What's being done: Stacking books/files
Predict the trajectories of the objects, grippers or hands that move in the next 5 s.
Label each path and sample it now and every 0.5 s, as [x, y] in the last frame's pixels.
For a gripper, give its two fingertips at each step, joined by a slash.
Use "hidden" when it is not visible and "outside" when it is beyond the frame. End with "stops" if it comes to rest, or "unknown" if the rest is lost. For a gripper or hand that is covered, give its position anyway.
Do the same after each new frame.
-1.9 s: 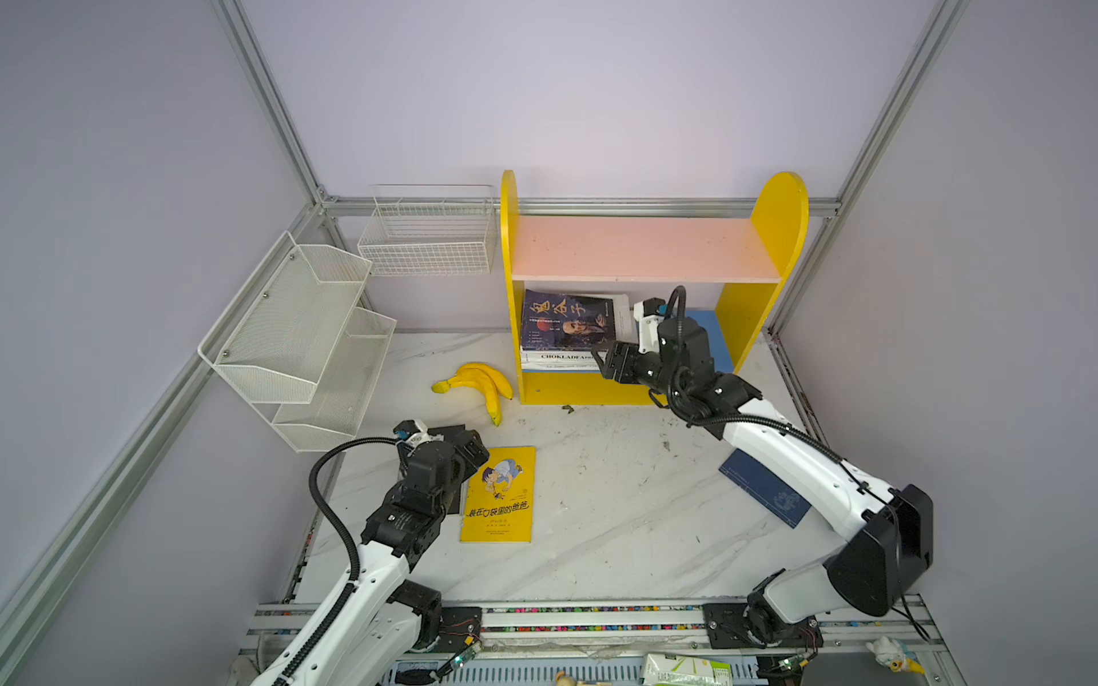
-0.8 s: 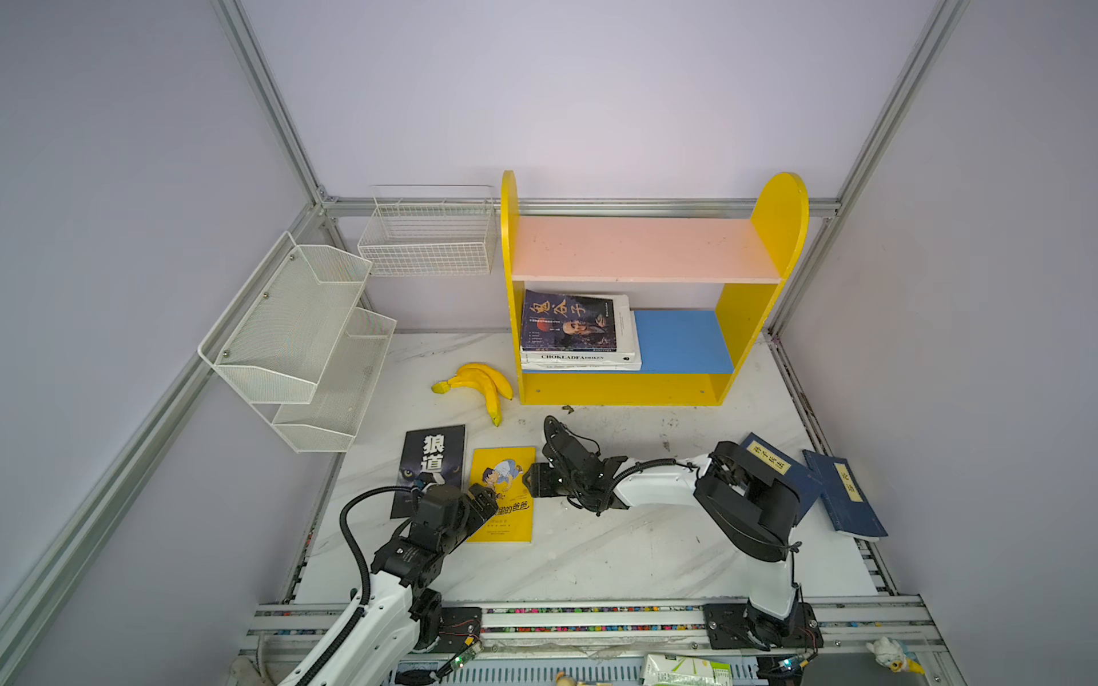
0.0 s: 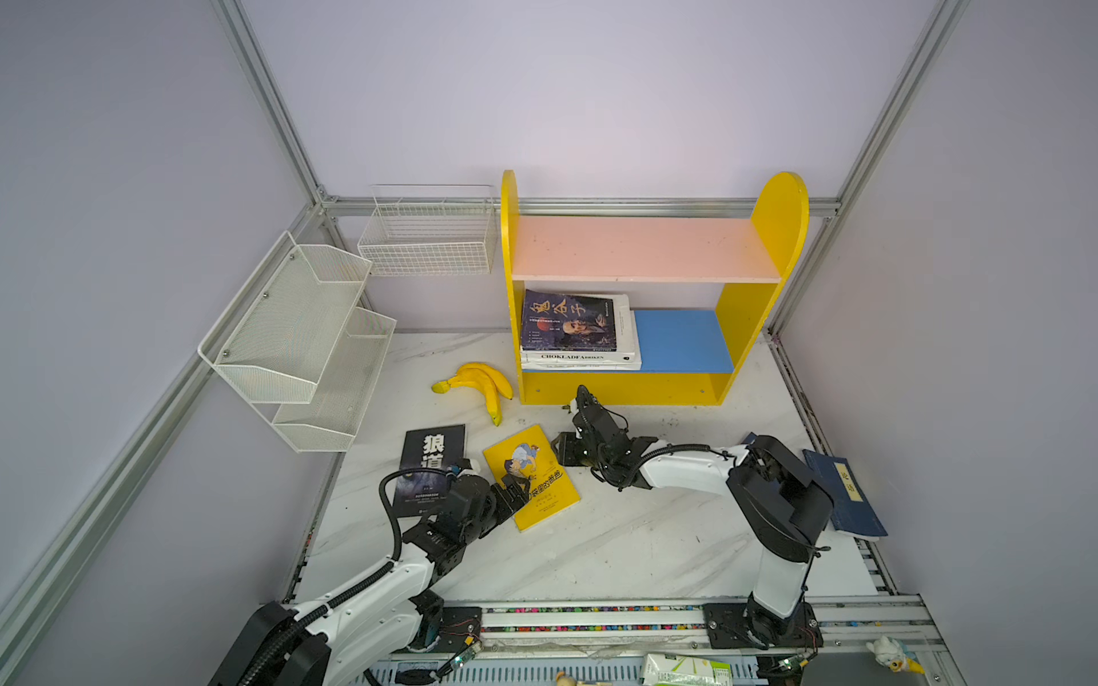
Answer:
yellow book: [532, 477] [534, 473] [522, 467] [520, 467] [520, 469] [543, 443] [592, 385] [597, 358] [593, 343] stops
robot's left gripper: [499, 507]/[527, 483] [507, 494]/[533, 472] [511, 469]/[528, 452] [511, 477]/[519, 467] [509, 482]/[511, 479] [539, 460]/[542, 458] [590, 397]/[592, 396] [594, 365]/[596, 363] [589, 353]/[591, 351] [588, 348]/[590, 345] [577, 346]/[585, 334]
robot's right gripper: [553, 444]/[568, 444] [552, 454]/[559, 454] [538, 446]/[542, 446] [535, 451]/[539, 451] [542, 455]/[550, 454] [594, 387]/[614, 394] [650, 363]/[671, 377] [636, 395]/[646, 411] [614, 384]/[618, 399] [601, 370]/[601, 374] [608, 363]/[608, 366]

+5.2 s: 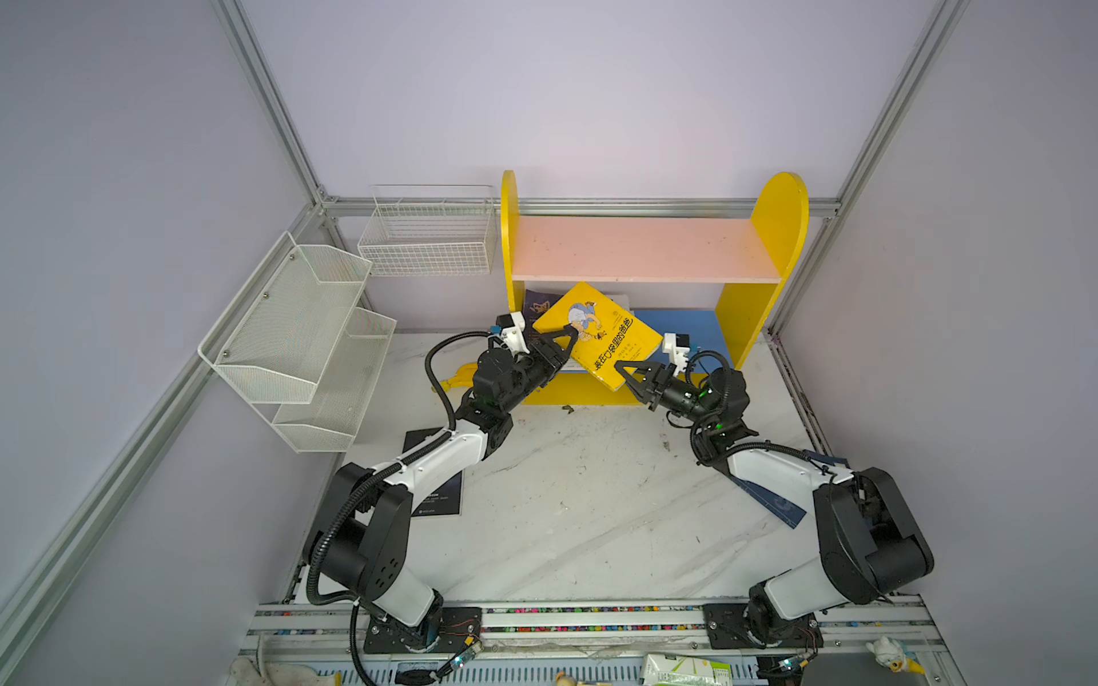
yellow book: [597, 336] [591, 329] [586, 322] [580, 316] [579, 315] [579, 314] [576, 315] [570, 318] stops
robot's left gripper: [570, 342]/[577, 331] [568, 334]/[570, 331] [560, 318]/[561, 316] [558, 317]/[558, 314] [562, 320]/[563, 318] [551, 337]/[558, 321] [510, 357]/[520, 339] [475, 384]/[488, 365] [455, 398]/[469, 377] stops
robot's right gripper: [617, 364]/[617, 367] [623, 358]/[622, 362] [629, 344]/[627, 357] [615, 336]/[615, 349] [623, 332]/[623, 338] [615, 327]/[616, 331] [612, 322]/[614, 325] [604, 325]/[605, 328] [603, 322]/[604, 325] [601, 321]/[605, 327] [592, 322]/[605, 330]

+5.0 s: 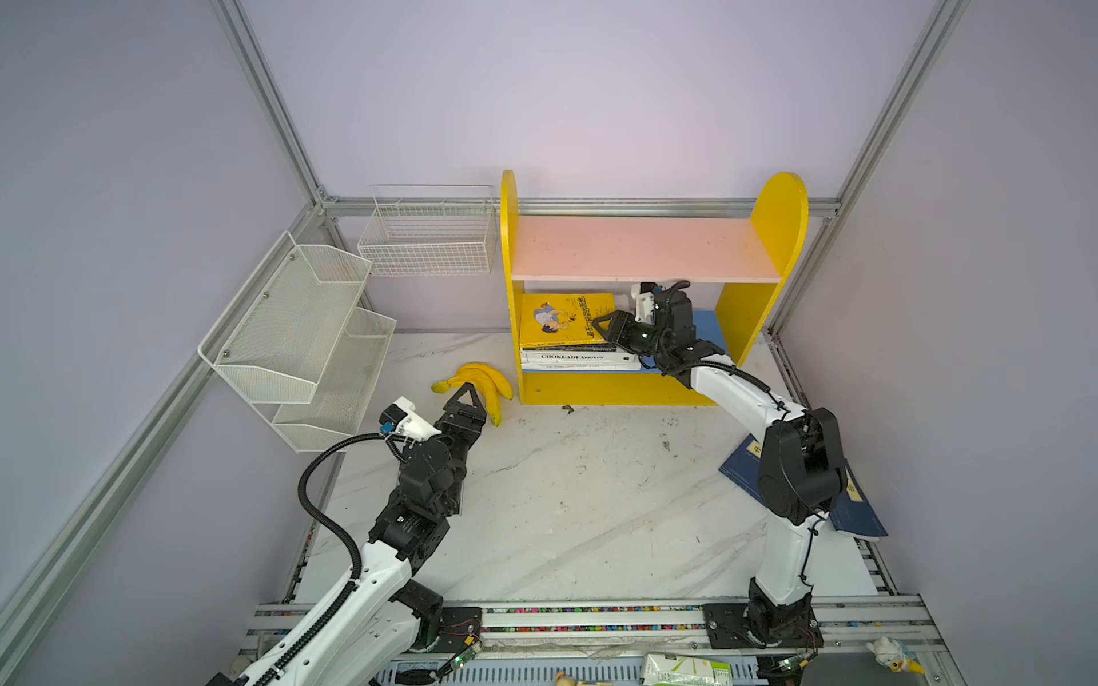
black book with white characters: [429, 470] [429, 470] [429, 470] [429, 470] [429, 470] [440, 466] [451, 462] [480, 464] [514, 466] [547, 469] [556, 472]
robot's left gripper: [455, 406]/[470, 384] [455, 408]/[470, 385] [454, 411]/[471, 388] [435, 432]/[462, 401] [405, 464]/[441, 433] [389, 472]/[422, 439] [412, 473]/[443, 443] [455, 466]/[488, 442] [478, 472]/[510, 451] [514, 483]/[546, 463] [523, 493]/[556, 474]
robot's right gripper: [592, 322]/[605, 330] [591, 324]/[612, 329] [595, 325]/[619, 330] [599, 327]/[627, 331] [604, 341]/[636, 340] [589, 410]/[620, 413] [582, 410]/[611, 417] [541, 431]/[566, 434] [518, 444]/[533, 444] [562, 469]/[574, 469] [575, 467]/[595, 467]

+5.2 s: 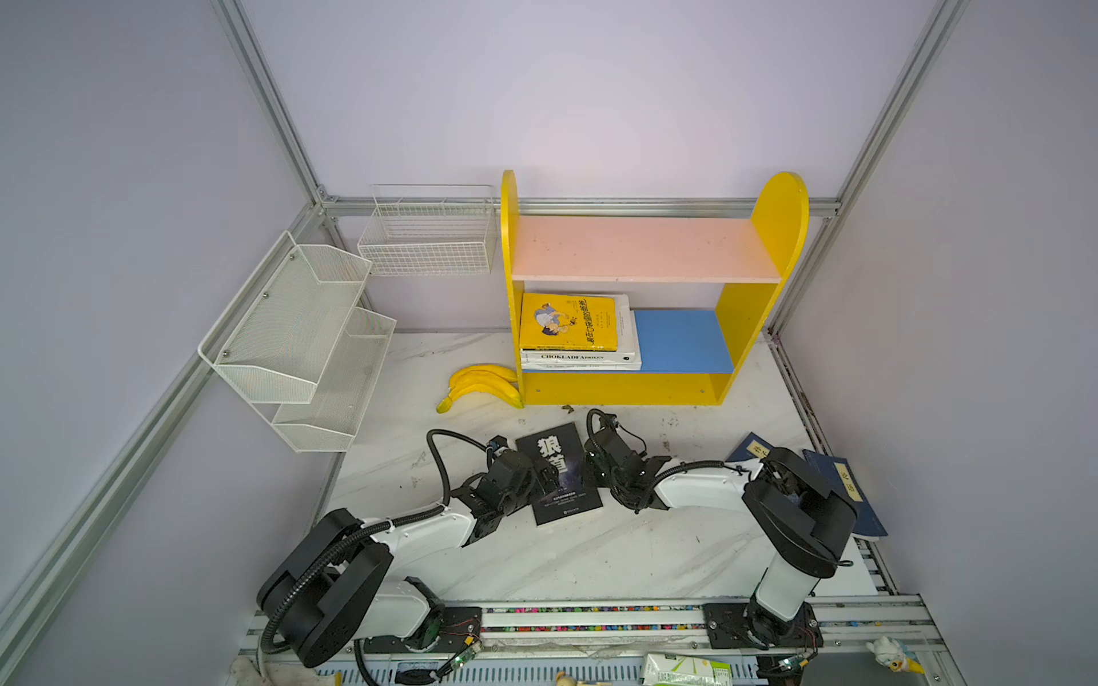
black book with white characters: [558, 473] [559, 466] [549, 468] [539, 470] [538, 467] [546, 464] [571, 421] [587, 369] [585, 348] [579, 338] [580, 334]
robot's left gripper: [524, 492]/[556, 473] [531, 481]/[559, 461] [543, 455]/[557, 437] [535, 479]/[547, 464] [530, 481]/[536, 473] [535, 465]/[538, 462] [558, 440]/[561, 439] [584, 365]/[587, 363] [577, 352]/[579, 349] [574, 346]/[576, 343] [573, 341]/[575, 338]
robot's right gripper: [581, 463]/[597, 464] [581, 452]/[587, 453] [570, 449]/[574, 450] [564, 453]/[569, 453] [561, 452]/[566, 453] [559, 438]/[576, 439] [633, 364]/[659, 376] [653, 372]/[671, 386] [620, 391]/[629, 409] [606, 372]/[609, 386] [608, 358]/[607, 362]

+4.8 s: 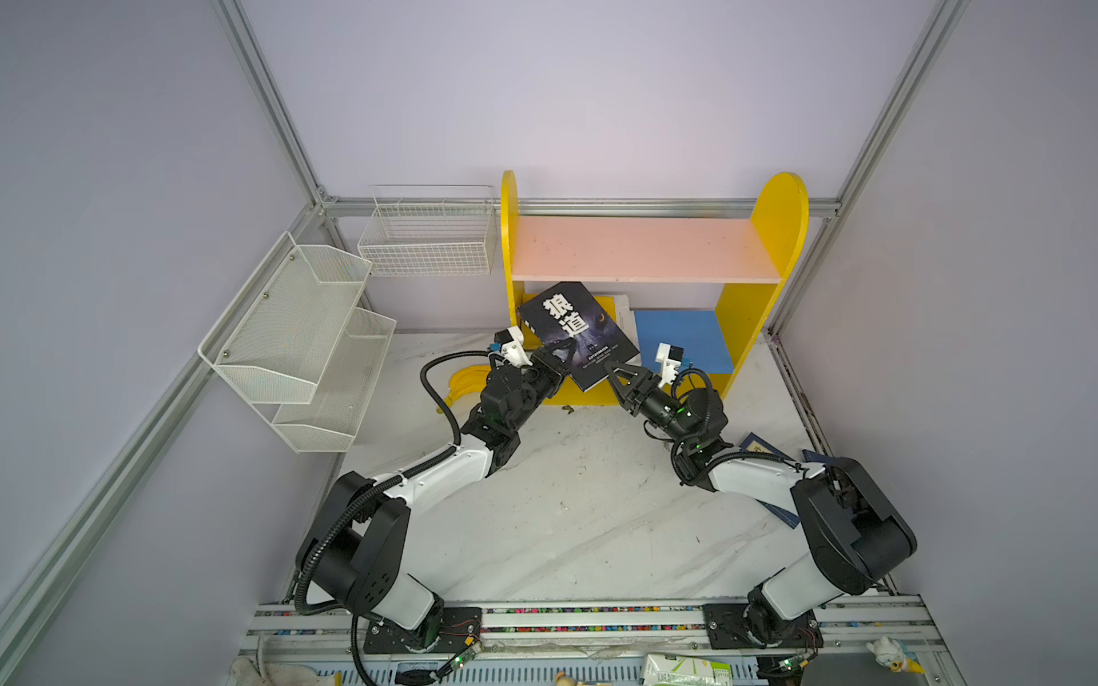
black book with white characters: [580, 334] [580, 333] [582, 338] [582, 334] [578, 328] [576, 326] [576, 325] [575, 324] [580, 310] [571, 314] [570, 314]
robot's left gripper: [573, 344]/[575, 341] [573, 342]/[575, 335] [562, 341]/[566, 328] [563, 334]/[564, 331] [561, 334]/[561, 331] [560, 335]/[561, 332] [560, 333]/[561, 330] [559, 333]/[560, 328] [536, 346]/[548, 326] [468, 384]/[491, 361] [463, 395]/[488, 371]
robot's right gripper: [607, 362]/[606, 369] [607, 358]/[606, 361] [618, 360]/[617, 363] [626, 352]/[624, 356] [628, 345]/[628, 357] [613, 349]/[618, 362] [610, 345]/[612, 354] [609, 343]/[610, 347] [612, 324]/[614, 327] stops

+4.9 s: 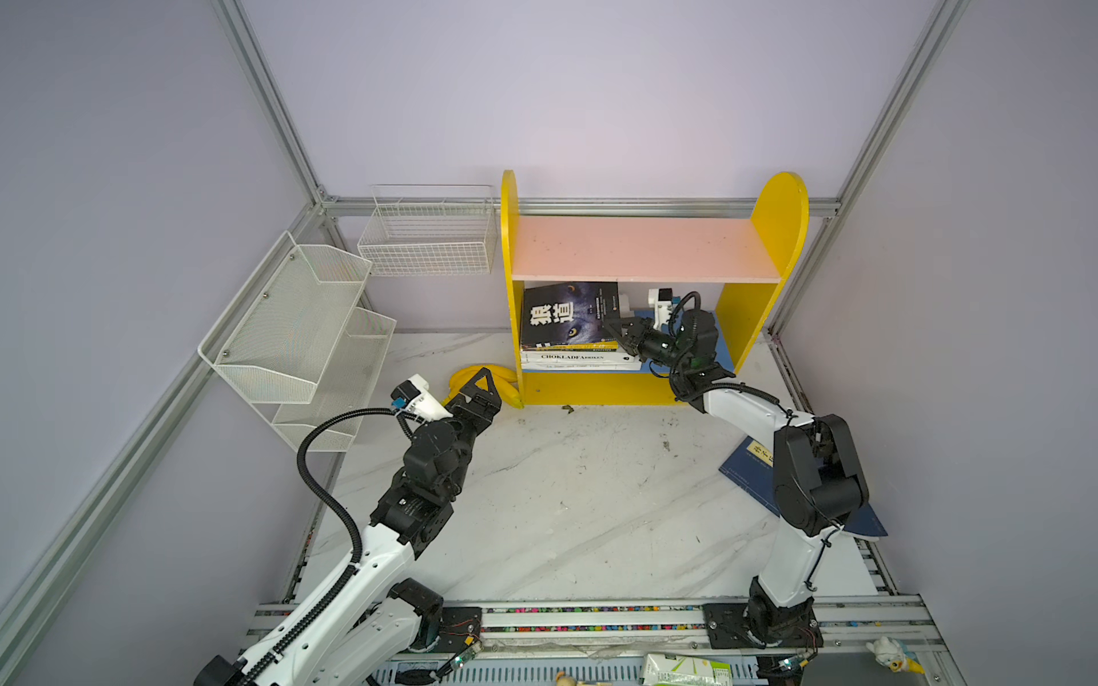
robot's left gripper: [463, 394]/[487, 370] [468, 397]/[492, 374] [473, 400]/[501, 376] [477, 401]/[507, 378] [492, 374]/[522, 354] [510, 351]/[539, 332] [507, 355]/[536, 333] [507, 356]/[534, 332] [506, 357]/[533, 332] [506, 328]/[532, 307] [521, 359]/[546, 346]
robot's right gripper: [605, 322]/[607, 324] [605, 322]/[606, 325] [604, 319]/[606, 323] [600, 322]/[604, 326] [600, 324]/[604, 328] [600, 325]/[604, 329] [599, 325]/[605, 329] [595, 320]/[611, 327] [604, 318]/[624, 326] [614, 320]/[638, 328] [669, 364]/[701, 379]

